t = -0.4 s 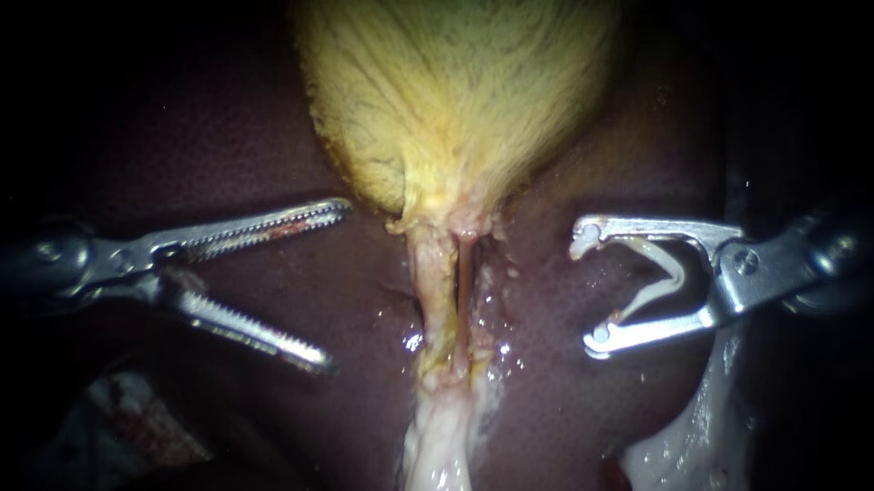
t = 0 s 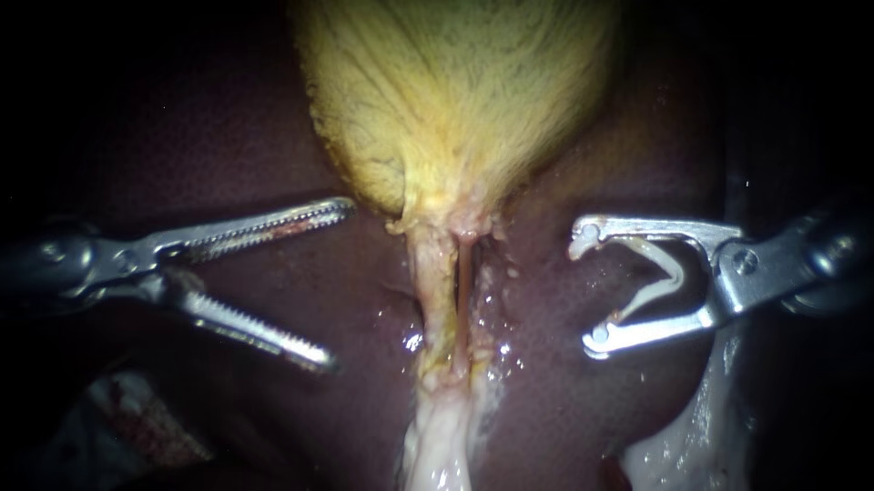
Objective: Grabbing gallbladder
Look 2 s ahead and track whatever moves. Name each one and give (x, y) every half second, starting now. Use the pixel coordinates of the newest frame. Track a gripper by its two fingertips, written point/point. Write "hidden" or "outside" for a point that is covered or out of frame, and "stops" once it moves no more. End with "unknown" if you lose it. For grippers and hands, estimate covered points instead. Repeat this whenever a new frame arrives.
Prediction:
left gripper: (352, 205)/(335, 363) (389, 176)/(384, 326) (404, 168)/(406, 295) (418, 177)/(431, 279) (425, 192)/(436, 225)

